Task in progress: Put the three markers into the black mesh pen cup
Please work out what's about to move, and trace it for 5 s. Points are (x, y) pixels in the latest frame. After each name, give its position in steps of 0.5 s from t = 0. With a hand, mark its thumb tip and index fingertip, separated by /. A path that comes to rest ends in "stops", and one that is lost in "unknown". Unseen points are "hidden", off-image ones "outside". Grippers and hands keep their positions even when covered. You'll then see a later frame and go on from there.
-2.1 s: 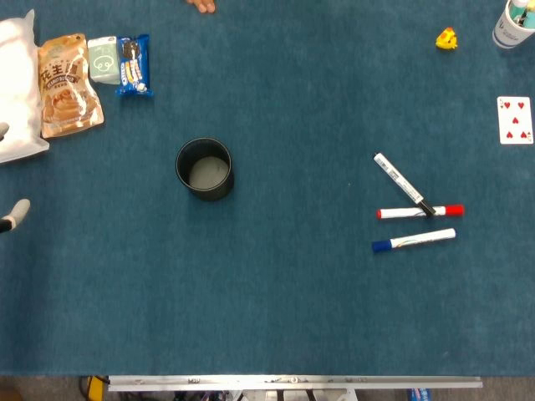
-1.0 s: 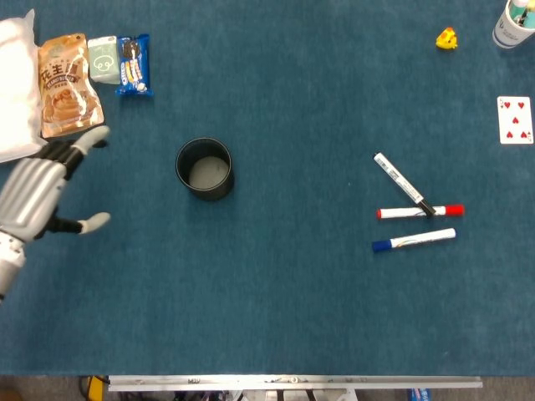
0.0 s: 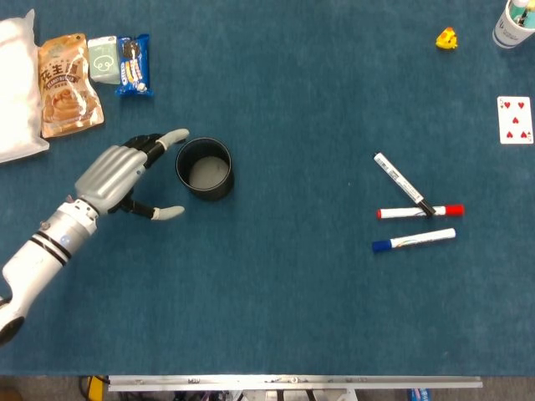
black mesh pen cup: (205, 169) (205, 169) (208, 170) (212, 172) (214, 173) (207, 176) (204, 184) (212, 190) (221, 194) (222, 194) (217, 192)
left robot hand: (183, 209)/(188, 132) (191, 200)/(193, 128) (206, 199)/(207, 127) (216, 200)/(212, 134) (223, 198)/(212, 140) (214, 207)/(218, 146) (210, 218)/(221, 154) (218, 224)/(229, 160) (226, 228)/(236, 164) (227, 228)/(235, 164) (222, 226)/(230, 163)
right robot hand: outside outside outside outside outside outside outside (496, 194)/(474, 166) (471, 202)/(446, 183) (449, 207)/(427, 195) (429, 201)/(411, 194)

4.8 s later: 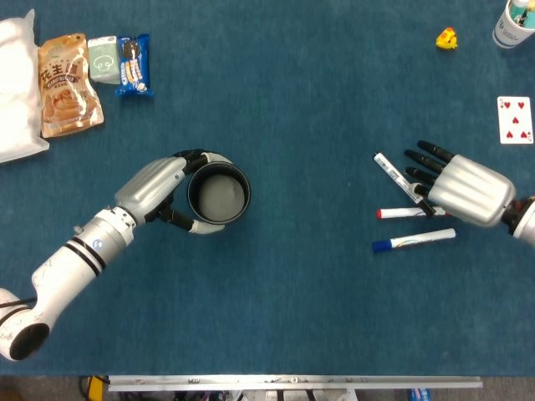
black mesh pen cup: (218, 193) (214, 191) (210, 191) (208, 192) (206, 192) (204, 191) (208, 186) (228, 181) (249, 181) (262, 172) (263, 170)
white marker with black cap: (405, 185) (394, 187) (400, 185) (400, 186) (399, 186) (402, 185) (405, 175) (380, 149) (320, 155) (288, 170) (268, 175)
left robot hand: (224, 226)/(232, 164) (220, 225)/(227, 162) (217, 226)/(224, 162) (215, 226)/(221, 163) (212, 225)/(218, 162) (211, 224)/(216, 161) (215, 221)/(221, 157) (234, 216)/(238, 150) (252, 215)/(257, 150) (265, 206)/(269, 140) (266, 204)/(269, 137)
right robot hand: (435, 203)/(416, 196) (420, 199)/(403, 191) (409, 198)/(391, 191) (408, 199)/(391, 195) (407, 199)/(389, 195) (407, 199)/(389, 194) (407, 194)/(395, 187) (390, 168)/(380, 152) (328, 170)/(323, 152) (295, 184)/(289, 165) (275, 184)/(254, 158)

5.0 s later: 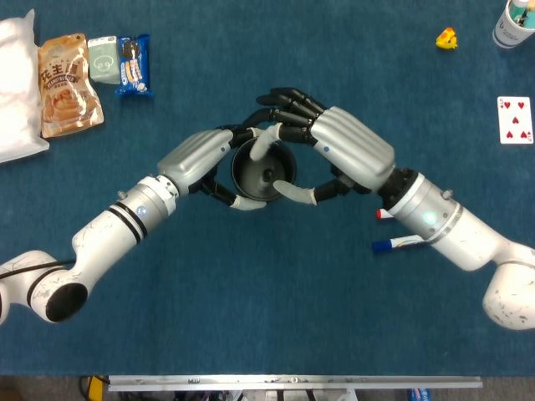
black mesh pen cup: (263, 170) (239, 155) (231, 169) (229, 175) (224, 175) (220, 175) (215, 173) (214, 172) (215, 172) (227, 175) (242, 174)
white marker with black cap: (268, 175) (239, 179) (227, 191) (222, 195) (220, 177) (215, 172) (209, 170) (208, 169) (209, 169) (221, 173) (236, 171)
white marker with red cap: (420, 212) (420, 212) (420, 212) (420, 212) (420, 212) (417, 212) (416, 212) (416, 210) (410, 194) (368, 155) (297, 150)
left robot hand: (266, 204)/(269, 137) (243, 191)/(245, 123) (236, 204)/(240, 136) (233, 211)/(238, 144) (229, 210)/(233, 143) (225, 209)/(228, 142) (221, 208)/(224, 141) (220, 206)/(223, 140) (222, 206)/(225, 140) (232, 210)/(236, 143) (247, 207)/(249, 140)
right robot hand: (275, 184)/(254, 158) (341, 157)/(320, 111) (420, 187)/(407, 161) (439, 211)/(427, 193) (412, 215)/(401, 199) (400, 219)/(389, 205) (395, 220)/(386, 207) (395, 221)/(388, 208) (393, 207)/(390, 197) (353, 166)/(352, 150) (289, 164)/(287, 145)

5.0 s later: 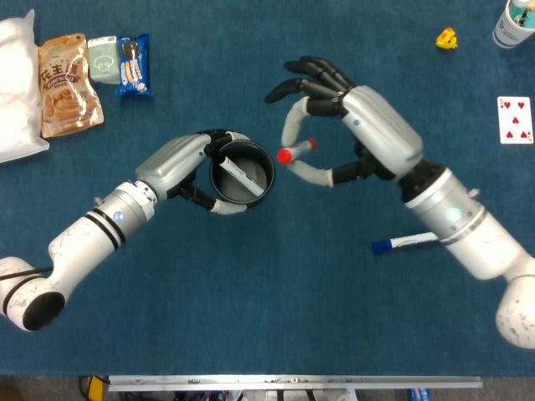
black mesh pen cup: (242, 174) (250, 175) (245, 171) (218, 163) (214, 166) (211, 169) stops
white marker with black cap: (236, 171) (244, 174) (237, 171) (214, 158) (209, 161) (206, 164) stops
white marker with red cap: (297, 150) (252, 160) (246, 175) (219, 180) (215, 183) (212, 187) stops
white marker with blue cap: (414, 240) (414, 240) (414, 240) (414, 240) (414, 240) (414, 240) (414, 240) (414, 240) (412, 236) (410, 234) (395, 207)
left robot hand: (247, 207)/(249, 140) (254, 209)/(256, 141) (250, 206)/(252, 138) (225, 196)/(224, 129) (220, 200)/(221, 133) (217, 203)/(219, 136) stops
right robot hand: (289, 164)/(287, 145) (247, 171)/(242, 151) (233, 175)/(218, 145) (318, 173)/(310, 155) (377, 212)/(370, 199) (411, 243)/(403, 232) (407, 251)/(397, 239) (399, 249)/(392, 238) (397, 247)/(390, 237) (396, 246)/(390, 236) (387, 218)/(380, 207)

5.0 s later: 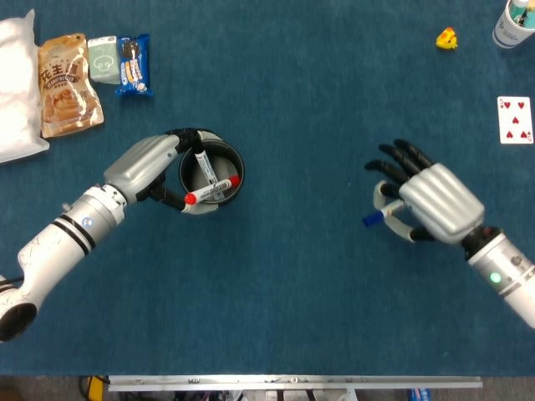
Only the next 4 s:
black mesh pen cup: (211, 172) (227, 176) (240, 177) (241, 177) (234, 175) (236, 180) (237, 184) (236, 187) (234, 189)
white marker with black cap: (207, 166) (222, 170) (235, 172) (233, 170) (224, 168) (226, 171) (231, 172) (231, 173) (224, 175)
white marker with red cap: (212, 190) (227, 195) (239, 195) (240, 194) (236, 194) (237, 198) (241, 200) (241, 200) (234, 201)
white marker with blue cap: (395, 207) (329, 163) (260, 173) (231, 179) (229, 186) (231, 190) (234, 194) (234, 195) (230, 194)
left robot hand: (217, 206)/(221, 140) (232, 211)/(235, 143) (243, 213)/(248, 144) (243, 212)/(247, 144) (238, 210)/(242, 142) (240, 213)/(242, 149) (240, 214)/(243, 150) (225, 203)/(229, 130) (203, 187)/(206, 106)
right robot hand: (387, 218)/(380, 207) (324, 175)/(317, 160) (258, 184)/(248, 168) (228, 191)/(216, 167) (243, 197)/(219, 138) (307, 177)/(286, 114) (352, 161)/(335, 96) (383, 148)/(370, 85) (415, 138)/(403, 79)

